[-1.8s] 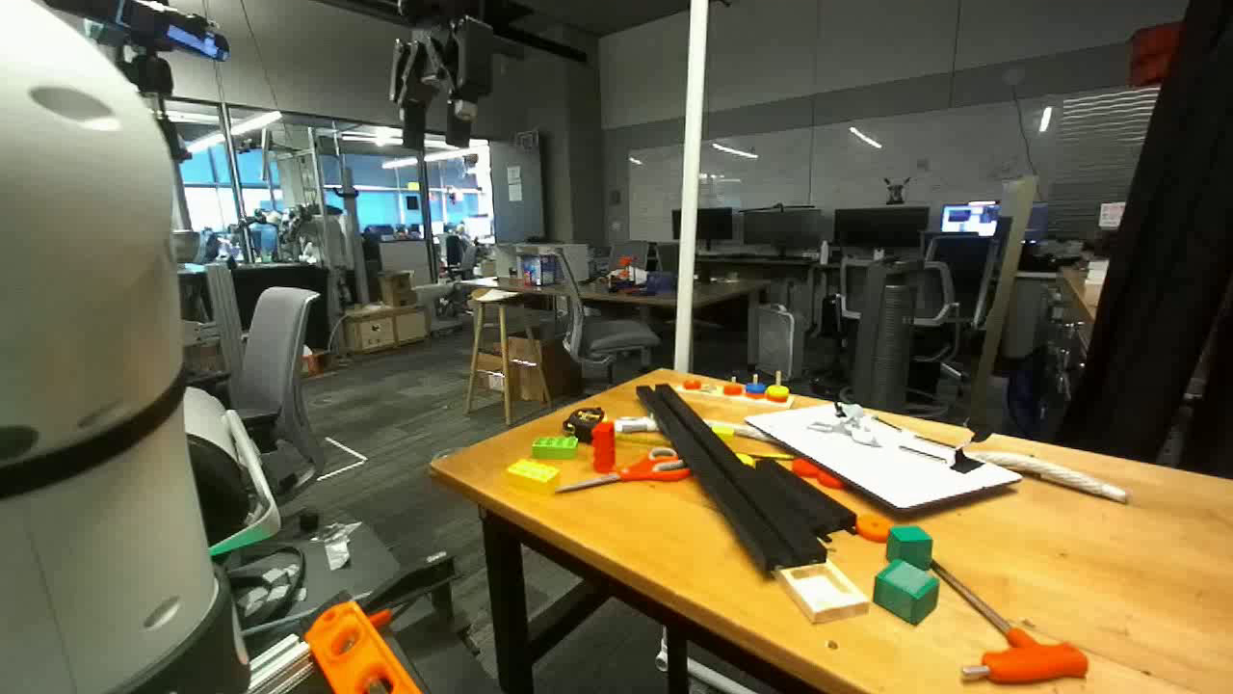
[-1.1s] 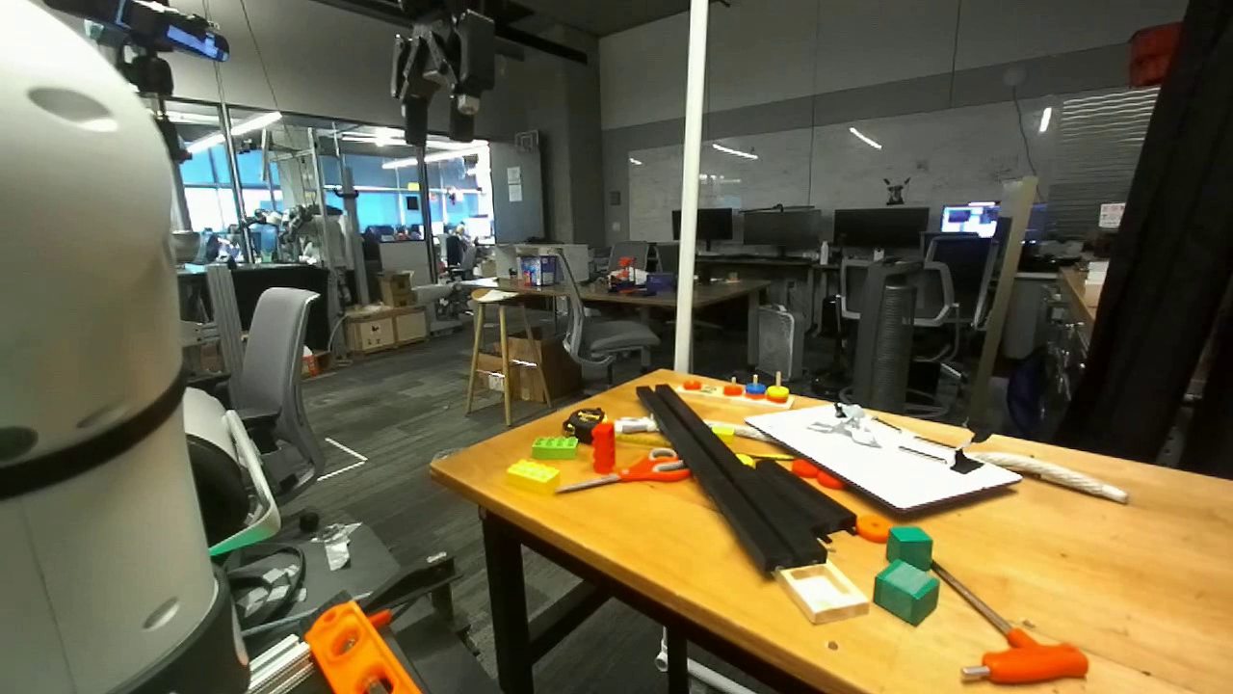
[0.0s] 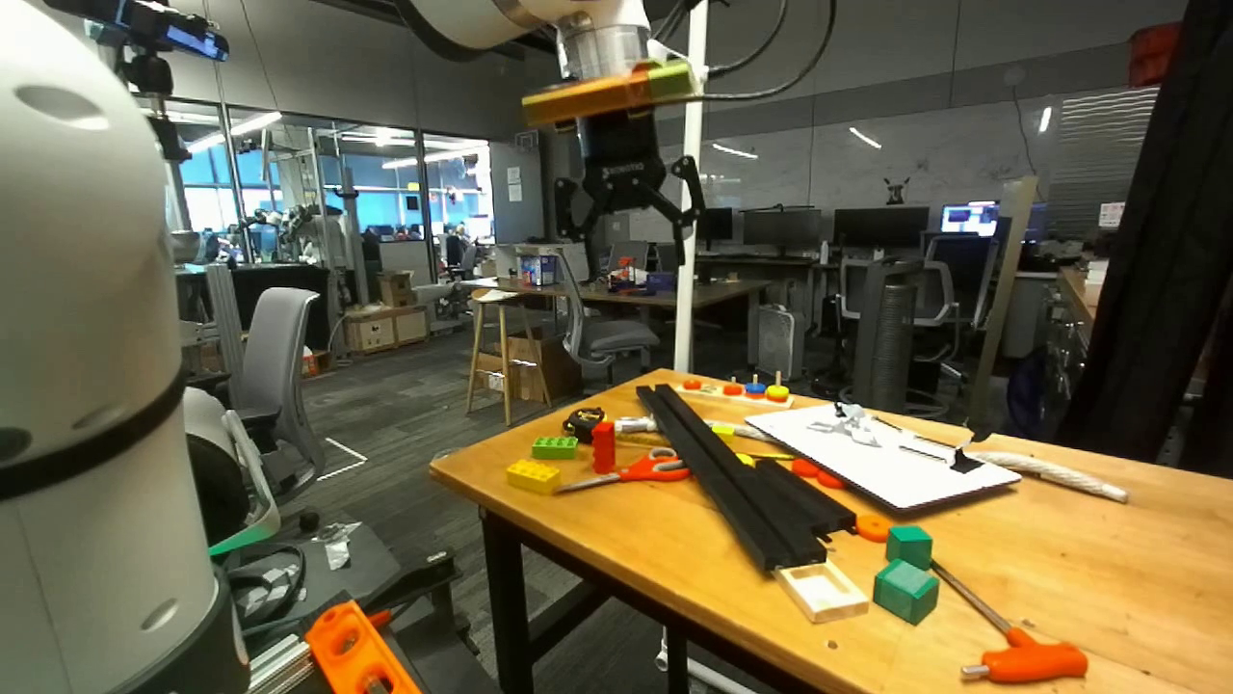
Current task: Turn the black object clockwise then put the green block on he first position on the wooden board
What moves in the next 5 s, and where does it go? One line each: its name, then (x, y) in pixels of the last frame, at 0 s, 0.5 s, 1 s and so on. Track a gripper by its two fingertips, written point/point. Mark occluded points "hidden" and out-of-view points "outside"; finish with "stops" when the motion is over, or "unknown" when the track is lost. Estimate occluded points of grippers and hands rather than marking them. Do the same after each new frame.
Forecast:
gripper: (684, 266)/(604, 278) (693, 350)/(613, 348) (702, 402)/(627, 397) (730, 433)/(659, 431) (753, 454)/(685, 459) (765, 471)/(697, 480) (771, 483)/(703, 492) (783, 491)/(714, 499) (783, 496)/(720, 504) (778, 498)/(728, 504) (763, 491)/(714, 497)

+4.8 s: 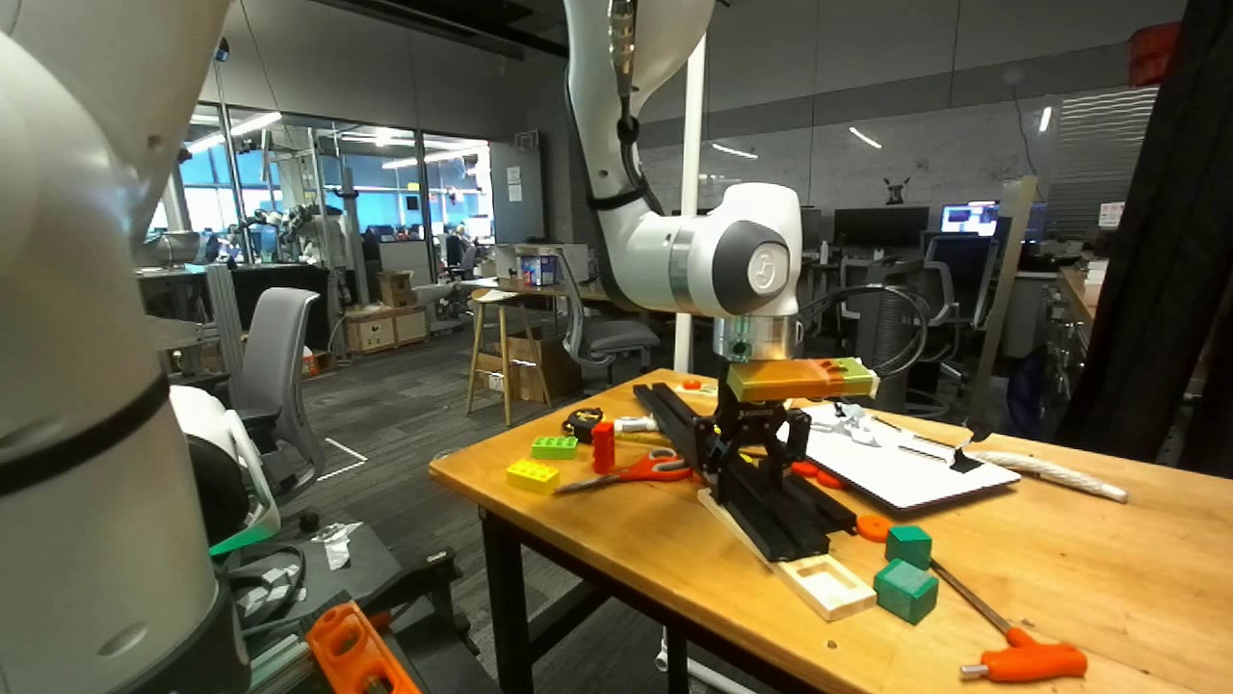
long black rail: (732, 474) (712, 466) (691, 458) (672, 451) (674, 455) stops
peg toy with coloured rings: (734, 393) (746, 393) (758, 393) (770, 393) (794, 394) (818, 395) stops
gripper: (771, 495)/(721, 501) (749, 483)/(701, 488) (725, 476)/(675, 475) (694, 472)/(645, 457) (692, 479)/(645, 461) (685, 493)/(640, 472) (687, 496)/(640, 472) (694, 507)/(636, 475) (728, 463)/(667, 435) (832, 413)/(763, 385) (909, 442)/(846, 405)

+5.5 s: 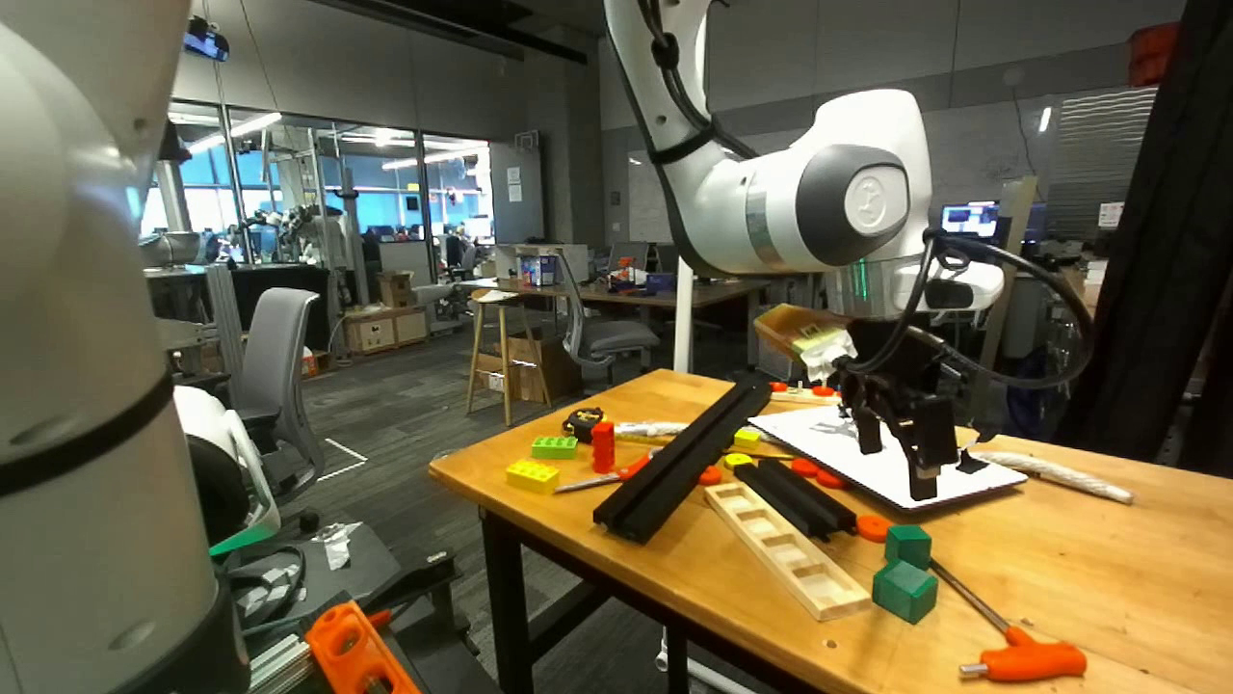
small green block: (909, 547) (909, 547) (909, 547) (911, 549) (916, 548) (906, 530) (841, 511) (793, 513) (790, 520) (802, 528) (813, 541)
gripper: (924, 497)/(873, 455) (926, 531)/(879, 487) (927, 551)/(884, 503) (922, 558)/(900, 531) (920, 557)/(908, 542) (920, 527)/(907, 512) (849, 509)/(837, 496) (790, 510)/(779, 496) (796, 522)/(784, 506) (804, 530)/(792, 513) (816, 541)/(802, 523)

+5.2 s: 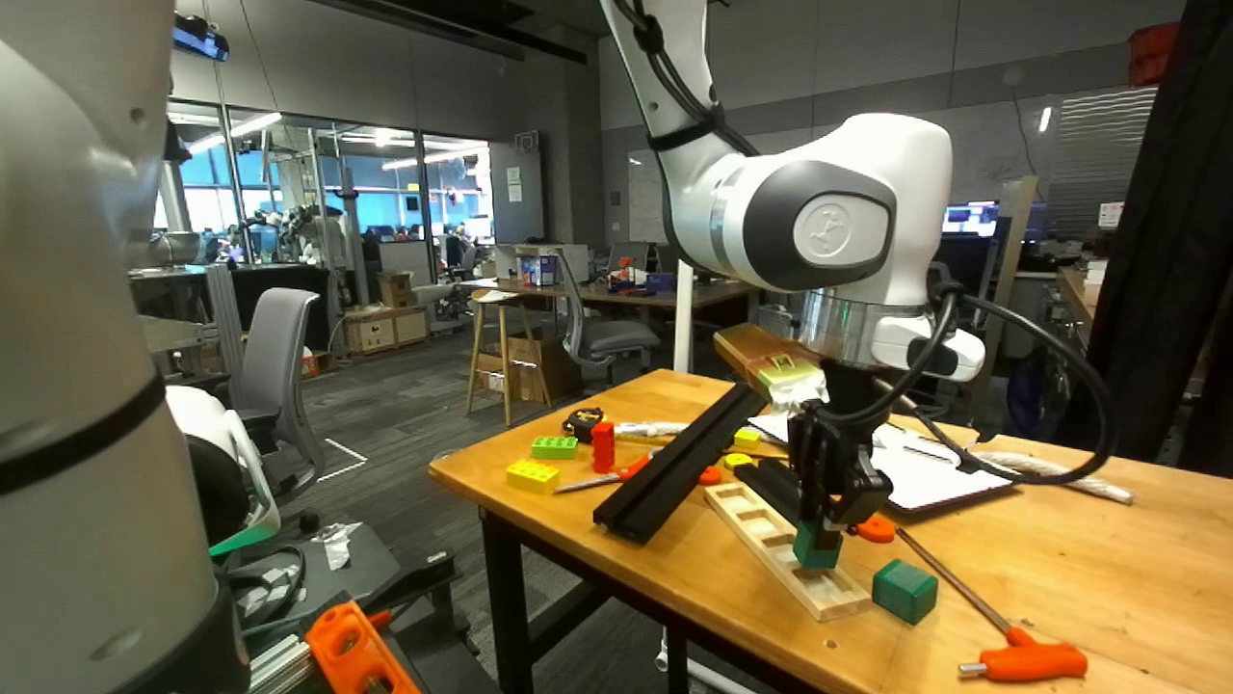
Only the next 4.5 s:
small green block: (817, 546) (825, 552) (831, 560) (832, 566) (831, 570) stops
gripper: (823, 547)/(809, 530) (833, 555)/(819, 537) (839, 560)/(824, 542) (842, 567)/(827, 548) (838, 576)/(823, 556) (846, 591)/(814, 549) (867, 563)/(815, 502) (832, 448)/(777, 400) (737, 286)/(674, 262) (551, 86)/(481, 95)

